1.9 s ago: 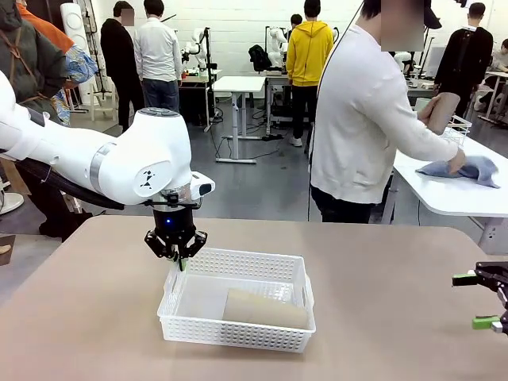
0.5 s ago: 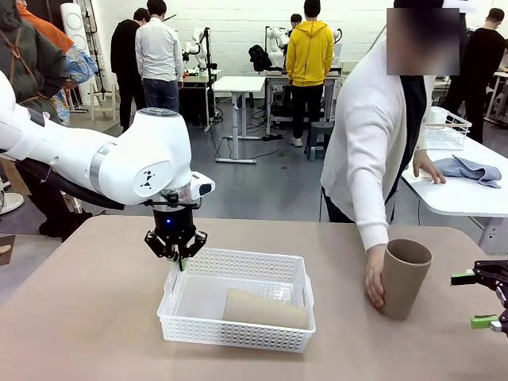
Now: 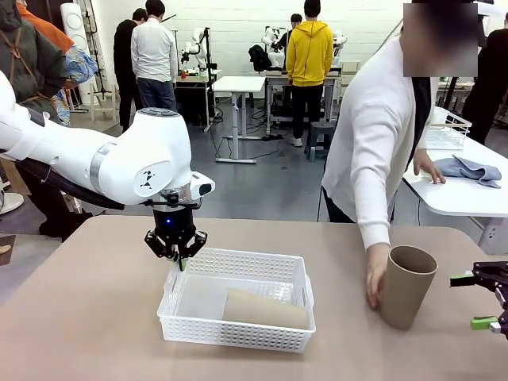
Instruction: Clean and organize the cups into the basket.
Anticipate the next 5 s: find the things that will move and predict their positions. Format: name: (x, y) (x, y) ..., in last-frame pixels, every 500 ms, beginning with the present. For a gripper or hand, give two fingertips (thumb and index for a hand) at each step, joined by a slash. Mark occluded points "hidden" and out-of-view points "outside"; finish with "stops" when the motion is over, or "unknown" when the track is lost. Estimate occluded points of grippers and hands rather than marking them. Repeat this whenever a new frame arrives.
brown cup: (407, 287) (407, 287) (407, 287) (407, 287) (406, 287) (405, 287) (431, 252) (460, 212) (465, 202) (424, 180) (339, 171)
mint green cup: hidden (421, 112) hidden hidden (421, 112) (421, 112) (426, 104) (434, 101) (442, 113) (446, 119) hidden
blue cloth: (465, 170) (465, 170) (463, 169) (462, 137) (446, 117) (435, 123) (442, 122) (447, 122) (447, 121) (441, 128) hidden
hand on the left: (391, 281)/(376, 307) (438, 196)/(432, 211) (478, 161)/(481, 165) (462, 142)/(468, 140) (432, 125)/(437, 121) (430, 118)/(436, 117) (437, 118)/(446, 116) (443, 117)/(456, 115) (447, 114)/(457, 114) (444, 117)/(452, 121) outside
hand on the right: (417, 175)/(436, 183) outside (422, 157)/(431, 154) (429, 125)/(438, 121) outside outside outside (432, 94)/(433, 91) (438, 103)/(442, 107) (441, 104)/(446, 109) outside
robot's right gripper: (453, 283)/(472, 322) (434, 300)/(453, 335) (418, 295)/(433, 327) (404, 295)/(419, 325) (389, 291)/(401, 314) (386, 295)/(392, 306) (391, 273)/(406, 298) (436, 208)/(454, 229) (435, 209)/(453, 229) (414, 191)/(430, 211) (325, 183)/(331, 195)

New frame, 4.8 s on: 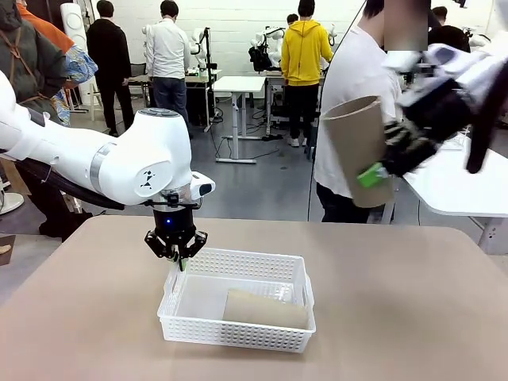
brown cup: (361, 150) (306, 202) (278, 230) (260, 247) (256, 260) (259, 270) (260, 278) (261, 287) stops
blue cloth: hidden (421, 142) (416, 142) (416, 139) (421, 139) hidden hidden hidden hidden (448, 125) (445, 121)
hand on the left: outside (433, 127)/(437, 129) outside outside outside outside outside outside outside (452, 118)/(460, 119) (447, 122)/(457, 119)
robot's right gripper: (352, 168)/(361, 182) (304, 219)/(309, 232) (283, 242)/(288, 258) (267, 253)/(269, 269) (262, 265)/(265, 282) (269, 281)/(273, 298) (270, 282)/(274, 301) (272, 272)/(277, 293) (302, 205)/(308, 228) (399, 213)/(413, 242) (460, 259)/(482, 288)

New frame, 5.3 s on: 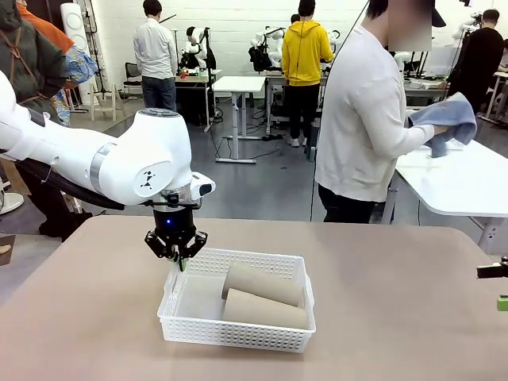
mint green cup: (448, 110) (456, 108) (448, 107) (441, 106) (439, 131) (427, 212) (414, 286) (418, 292) stops
blue cloth: (447, 121) (441, 132) (447, 138) (453, 145) (470, 172) (469, 171) (469, 171) (469, 171) (470, 172) (449, 161) (469, 132)
hand on the left: (448, 125)/(459, 121) (448, 129)/(458, 123) (456, 135)/(464, 135) (464, 141)/(470, 147) (452, 158)/(450, 168) (419, 216)/(416, 235) (404, 263)/(401, 287) (429, 221)/(426, 237) (475, 175)/(475, 187) (459, 165)/(458, 174) (482, 125)/(483, 129)
hand on the right: outside outside outside (436, 93)/(438, 101) (433, 120)/(434, 128) (428, 156)/(441, 163) (426, 175)/(445, 180) (431, 159)/(445, 160) (435, 152)/(444, 152) (443, 125)/(450, 120) (452, 98)/(458, 93)
robot's right gripper: (479, 273)/(499, 302) (476, 273)/(496, 302) (476, 273)/(496, 302) (476, 273)/(496, 302) (476, 273)/(496, 302) (476, 273)/(496, 302) (476, 273)/(496, 302) (475, 276)/(495, 304) (457, 305)/(479, 332) (441, 301)/(458, 330) (427, 290)/(441, 318)

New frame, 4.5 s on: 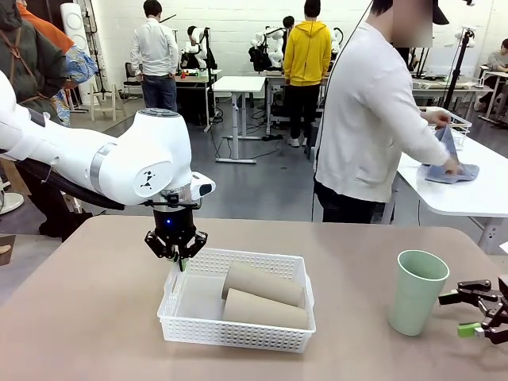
mint green cup: (418, 292) (418, 292) (418, 292) (415, 293) (413, 294) (422, 284) (468, 225) (496, 184) (497, 182) (435, 163) (335, 204)
blue cloth: (449, 161) (469, 132) (488, 103) (473, 135) (459, 167) (457, 174) (454, 170) (454, 173) (460, 180) (464, 179) (465, 179)
hand on the left: (459, 165)/(458, 174) (482, 125)/(483, 129) (506, 85)/(506, 84) (499, 133)/(504, 135) (493, 181)/(499, 186) (463, 172)/(468, 177) (462, 150)/(468, 152) (464, 163)/(472, 165) (468, 182)/(476, 185) (473, 192)/(483, 198) (464, 189)/(477, 198)
hand on the right: (443, 125)/(450, 120) (452, 98)/(458, 93) (461, 71)/(467, 67) outside outside (415, 159)/(423, 158) outside (442, 172)/(454, 179) outside outside (418, 156)/(427, 157)
robot's right gripper: (441, 301)/(458, 330) (427, 290)/(441, 318) (415, 288)/(431, 318) (406, 289)/(423, 318) (392, 291)/(405, 313) (395, 297)/(400, 304) (446, 228)/(463, 247) (480, 176)/(503, 192) (478, 181)/(500, 197) (409, 167)/(430, 185) (305, 213)/(319, 227)

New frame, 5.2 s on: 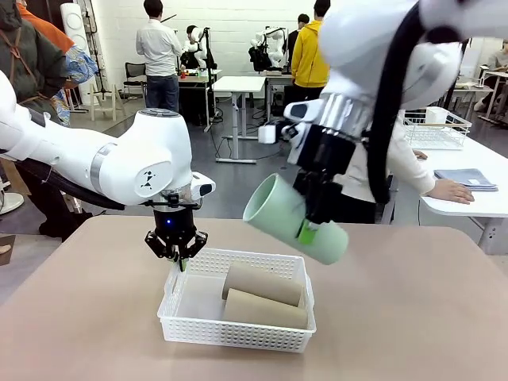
mint green cup: (294, 220) (273, 232) (264, 237) (264, 244) (261, 266) (264, 276) (266, 277) stops
robot's right gripper: (291, 229)/(302, 243) (264, 243)/(271, 255) (263, 246)/(270, 258) (263, 252)/(268, 266) (263, 268)/(263, 288) (266, 276)/(265, 297) (267, 280)/(265, 299) (272, 280)/(269, 298) (271, 277)/(269, 298) (285, 252)/(283, 276) (327, 262)/(334, 291)

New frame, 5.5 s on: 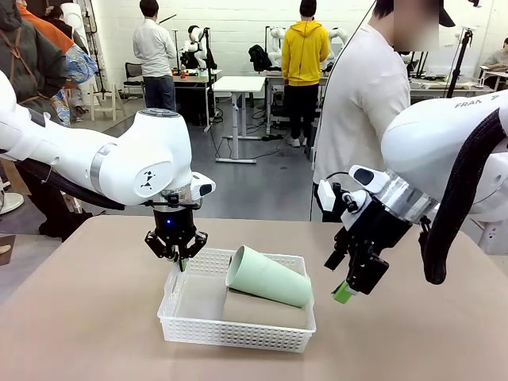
robot's right gripper: (329, 268)/(337, 298) (331, 264)/(338, 294) (416, 212)/(425, 238) (485, 236)/outside (490, 255)/outside (489, 255)/outside (490, 255)/outside (492, 256)/outside outside outside outside

